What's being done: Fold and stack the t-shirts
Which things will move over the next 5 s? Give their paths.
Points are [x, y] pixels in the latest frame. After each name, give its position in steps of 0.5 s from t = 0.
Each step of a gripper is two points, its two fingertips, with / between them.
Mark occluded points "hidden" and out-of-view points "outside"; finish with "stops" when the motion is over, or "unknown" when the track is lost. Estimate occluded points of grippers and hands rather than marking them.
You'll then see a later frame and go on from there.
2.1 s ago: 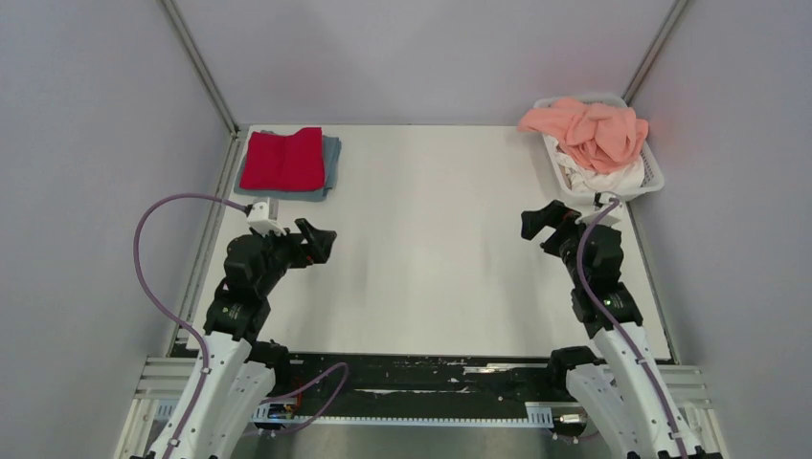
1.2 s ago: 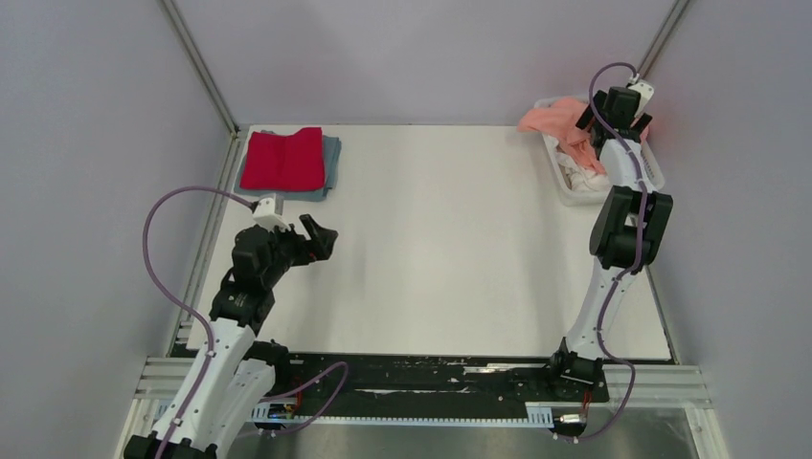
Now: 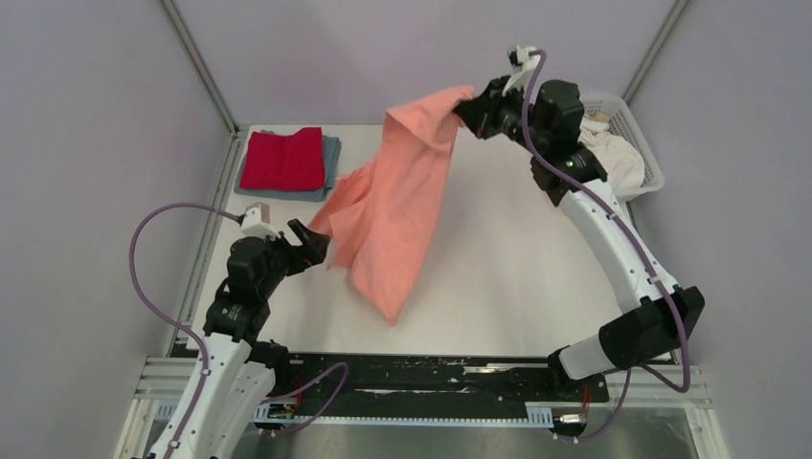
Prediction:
salmon pink t-shirt: [393, 205] [407, 270] [407, 270] [407, 270] [407, 270] [407, 270] [407, 270] [407, 270] [406, 244] [404, 202] [417, 206]
robot's left gripper: [298, 247]/[328, 236] [309, 271]/[336, 255] [338, 277]/[367, 268] [361, 279]/[381, 275] [373, 279]/[373, 279] [365, 263]/[365, 263] [362, 261]/[362, 261] [357, 259]/[357, 259] [347, 257]/[347, 257] [299, 163]/[299, 163] [197, 154]/[197, 154]
robot's right gripper: [458, 105]/[460, 104] [504, 220]/[538, 232] [484, 216]/[520, 218] [469, 228]/[505, 227] [472, 241]/[508, 243] [467, 261]/[499, 262] [469, 251]/[499, 255] [484, 246]/[496, 248] [496, 244]/[498, 244] [540, 153]/[542, 154] [627, 140]/[629, 139]

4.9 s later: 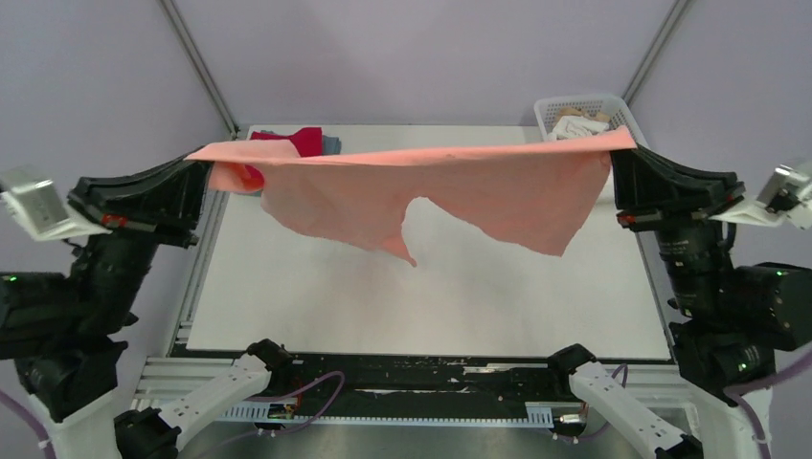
salmon pink t-shirt: [419, 190] [418, 255] [439, 261] [439, 261] [439, 258] [437, 244] [434, 225] [434, 220] stops
robot's left gripper: [216, 144]/[216, 144] [282, 86]/[282, 86] [359, 158]/[385, 173] [351, 159]/[384, 166] [352, 249]/[382, 243] [352, 215]/[378, 203] [359, 175]/[384, 164] [346, 182]/[375, 172] [321, 311]/[354, 299] [338, 314]/[348, 307] [351, 297]/[351, 297]
robot's right gripper: [612, 135]/[615, 134] [623, 112]/[625, 112] [528, 173]/[543, 176] [502, 181]/[538, 191] [473, 249]/[504, 260] [488, 221]/[516, 237] [492, 206]/[520, 222] [521, 201]/[552, 219] [548, 218]/[577, 244] [549, 222]/[577, 247] [554, 238]/[583, 265]

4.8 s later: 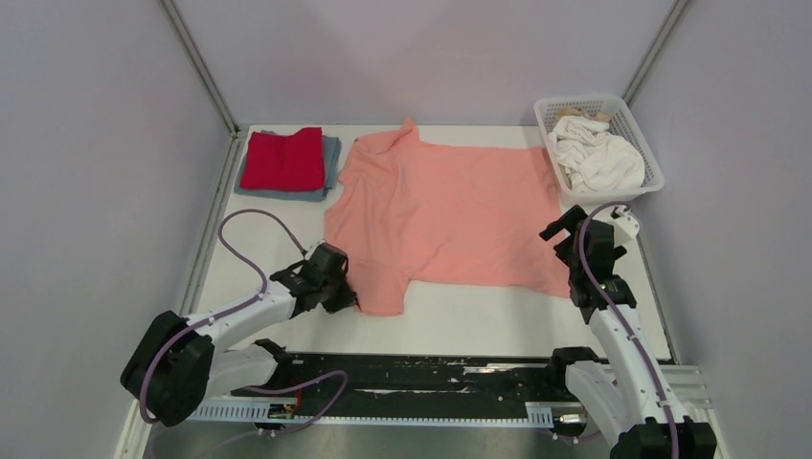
salmon pink t-shirt: [434, 218] [434, 218] [434, 218] [434, 218] [436, 203] [438, 184] [394, 229] [409, 268] [428, 267] stops
robot's left gripper: [355, 300]/[355, 300] [342, 290]/[342, 290] [339, 290]/[339, 290] [337, 289]/[337, 289] [342, 247]/[342, 247] [287, 161]/[287, 161] [124, 127]/[124, 127] [220, 104]/[220, 104] [328, 141]/[328, 141] [341, 151]/[341, 151] [326, 175]/[326, 175]
robot's right gripper: [551, 225]/[581, 252] [563, 267]/[587, 293] [557, 287]/[572, 301] [555, 278]/[556, 280] [557, 217]/[558, 218] [590, 156]/[592, 157] [664, 152]/[666, 153] [633, 158]/[635, 158] [556, 191]/[558, 192] [550, 185]/[551, 186] [551, 186]/[552, 187]

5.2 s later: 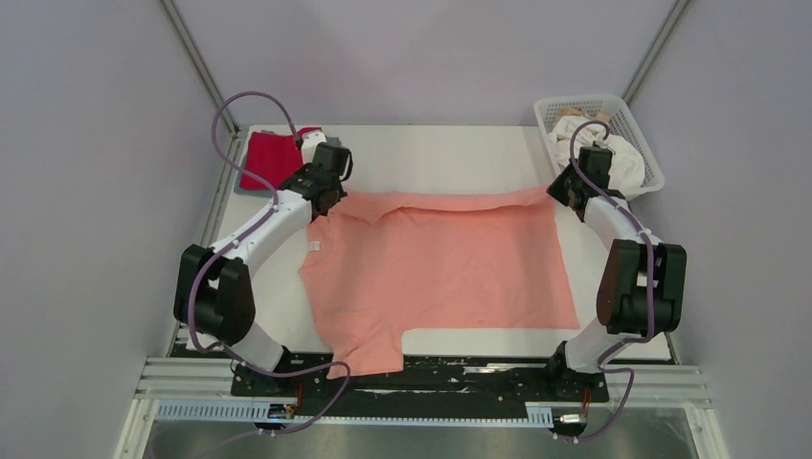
robot's left gripper: [327, 192]/[327, 192] [331, 235]/[331, 235] [333, 268]/[333, 268] [324, 272]/[359, 260] [337, 232]/[366, 218] [340, 206]/[366, 190] [336, 219]/[365, 205] [316, 313]/[353, 304] [319, 351]/[342, 343] [335, 343]/[335, 343] [348, 320]/[348, 320]
robot's right gripper: [552, 188]/[553, 189] [556, 189]/[557, 190] [556, 197]/[561, 200] [544, 193]/[578, 210] [498, 216]/[530, 226] [503, 202]/[533, 216] [504, 194]/[538, 206] [523, 225]/[556, 243] [528, 229]/[561, 248] [540, 241]/[572, 266] [533, 282]/[555, 311]

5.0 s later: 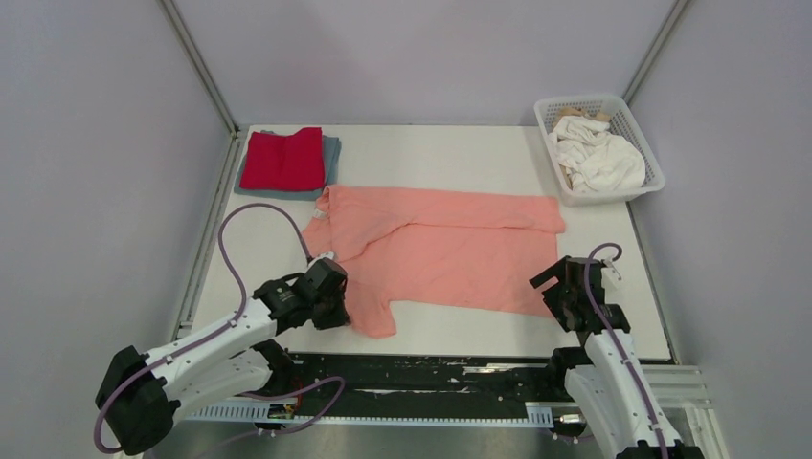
salmon pink t-shirt: [428, 252] [429, 251] [430, 250] [430, 250] [433, 247] [436, 237] [433, 230] [431, 225] [431, 224] [431, 222] [436, 233]
robot's left gripper: [348, 321]/[348, 321] [349, 306]/[349, 306] [352, 300]/[352, 300] [351, 295]/[351, 295] [354, 278]/[354, 278] [345, 231]/[345, 231] [338, 208]/[338, 208] [337, 202]/[337, 202] [319, 209]/[348, 194] [347, 226]/[375, 211] [371, 188]/[397, 177]
robot's right gripper: [533, 282]/[555, 311] [536, 285]/[552, 308] [535, 285]/[556, 311] [532, 294]/[548, 316] [541, 300]/[542, 301] [535, 260]/[536, 261] [535, 237]/[536, 238] [538, 226]/[540, 228] [534, 204]/[554, 226] [487, 194]/[517, 209] [479, 229]/[509, 244]

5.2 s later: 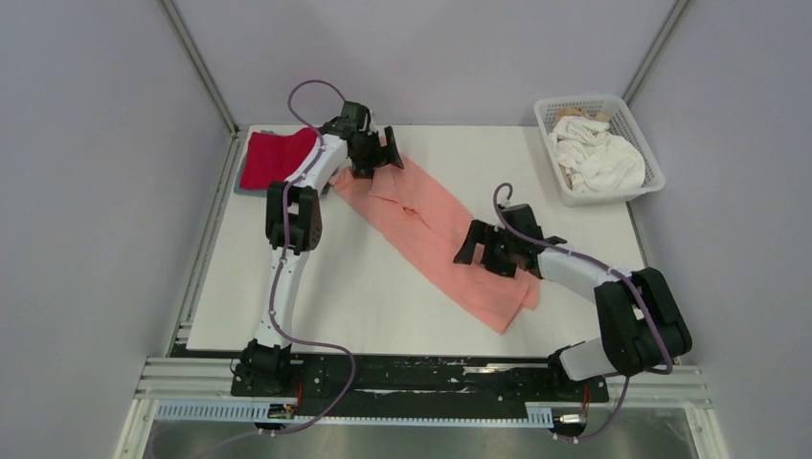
salmon pink t-shirt: [438, 240] [404, 259] [410, 249] [410, 249] [410, 249] [410, 249] [410, 249] [410, 250] [406, 253] [405, 225] [404, 212]
robot's left gripper: [378, 177]/[404, 168] [390, 167]/[412, 159] [407, 157]/[424, 146] [404, 155]/[428, 148] [361, 248]/[396, 247] [369, 332]/[399, 339] [371, 350]/[386, 354] [368, 353]/[368, 353] [364, 356]/[364, 356] [366, 284]/[366, 284] [360, 224]/[360, 224]
robot's right gripper: [455, 260]/[485, 270] [399, 329]/[424, 320] [424, 299]/[455, 292] [433, 297]/[465, 295] [441, 336]/[464, 334] [444, 352]/[461, 351] [439, 359]/[454, 359] [450, 360]/[453, 360] [451, 357]/[453, 357] [431, 286]/[432, 286] [432, 229]/[434, 229]

